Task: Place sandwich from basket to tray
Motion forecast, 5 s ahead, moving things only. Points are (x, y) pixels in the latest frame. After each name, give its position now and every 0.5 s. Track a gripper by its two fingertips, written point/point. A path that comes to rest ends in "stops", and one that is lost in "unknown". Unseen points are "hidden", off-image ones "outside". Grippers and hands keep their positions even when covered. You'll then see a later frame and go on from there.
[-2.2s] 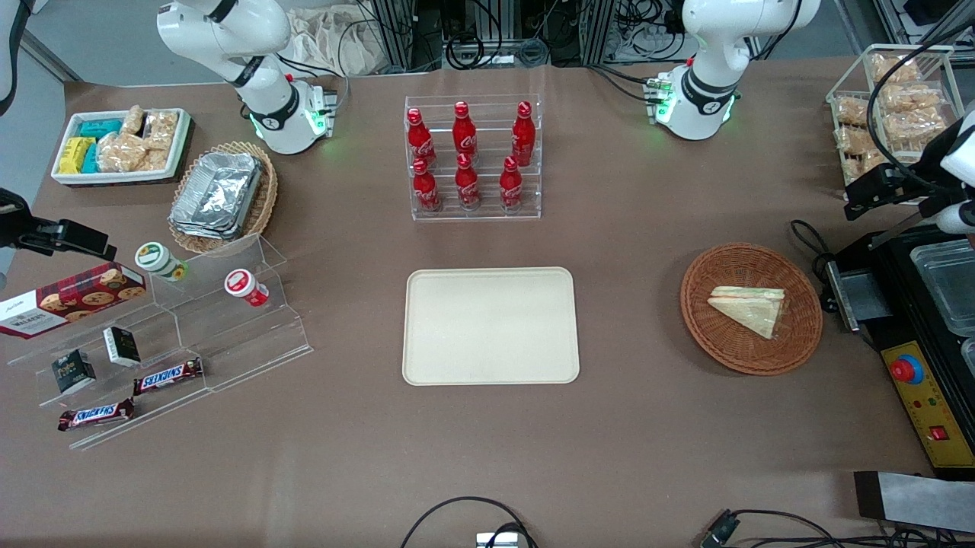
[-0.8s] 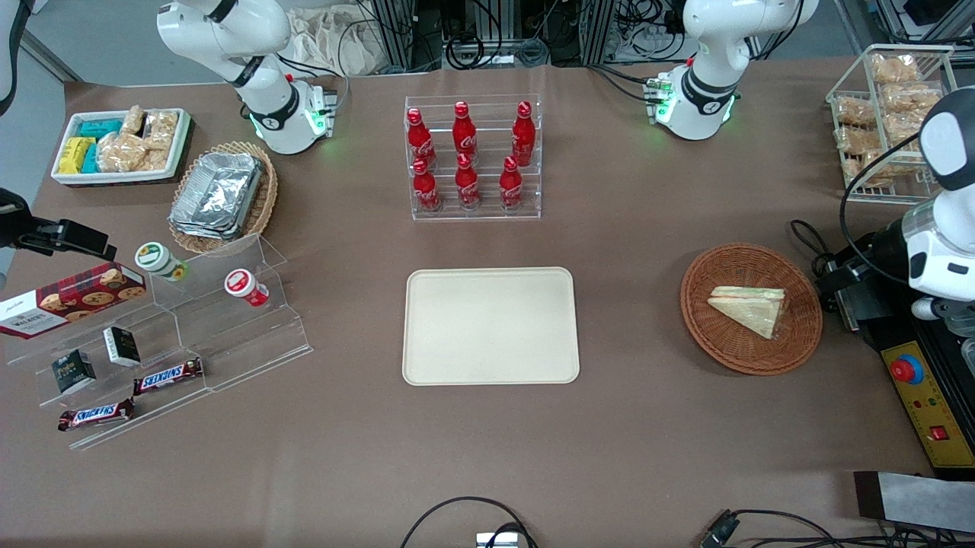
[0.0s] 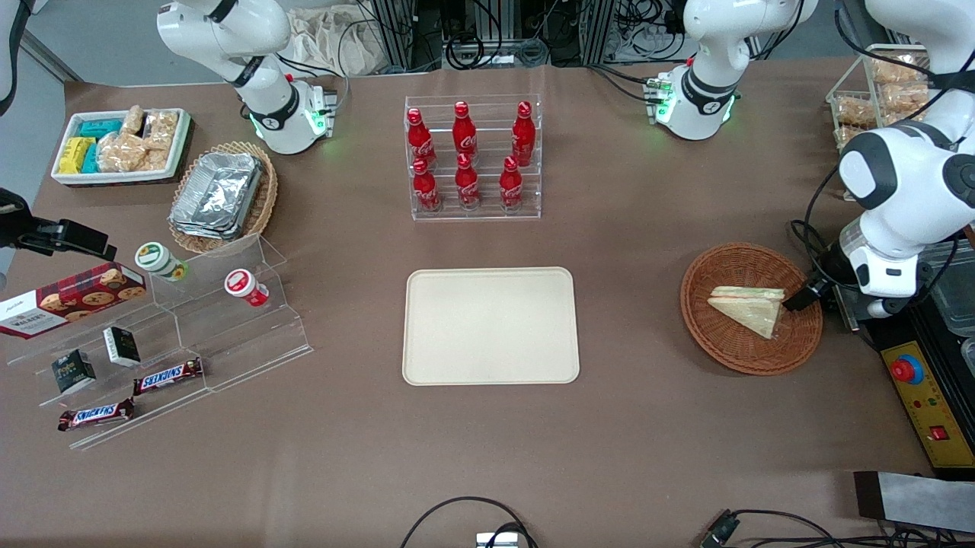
wrapped triangular sandwich: (750, 309) (750, 309) (747, 310) (745, 310) (742, 309) (734, 301) (727, 292) (707, 285) (650, 274) (605, 273) (575, 285)
gripper: (787, 307)/(814, 280) (776, 317)/(797, 290) (761, 325)/(779, 297) (754, 327)/(772, 299) (747, 324)/(758, 309) (752, 322)/(761, 312) (756, 300)/(767, 292) (705, 284)/(722, 279) (640, 268)/(659, 267) (600, 260)/(620, 262) (567, 277)/(587, 280)

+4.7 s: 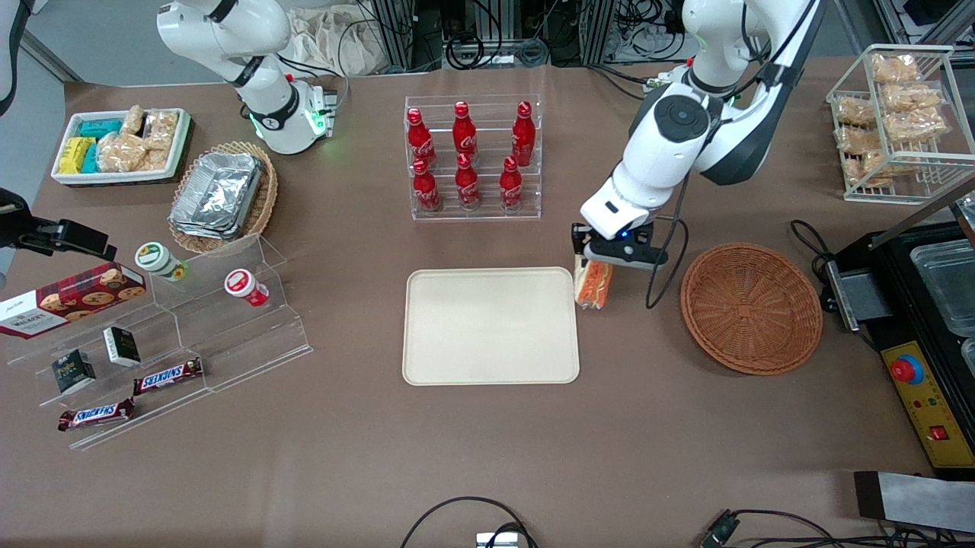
wrapped triangular sandwich: (591, 276) (565, 291) (551, 302) (541, 310) stops
gripper: (584, 265)/(604, 268) (557, 282)/(577, 286) (542, 295)/(561, 298) (531, 307)/(550, 309) (529, 307)/(550, 308) (523, 305)/(556, 307) (532, 307)/(567, 308) (537, 322)/(575, 321) (559, 331)/(605, 323) (608, 354)/(656, 335) (662, 353)/(712, 333)

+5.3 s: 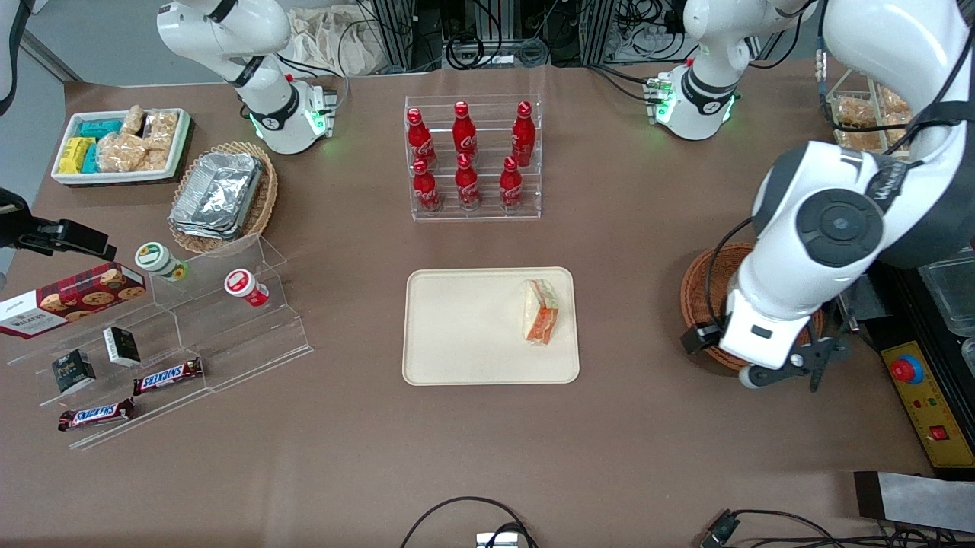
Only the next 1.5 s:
gripper: (698, 349)/(751, 330) (760, 324)/(818, 312) (838, 273)/(904, 266) (843, 233)/(913, 229)

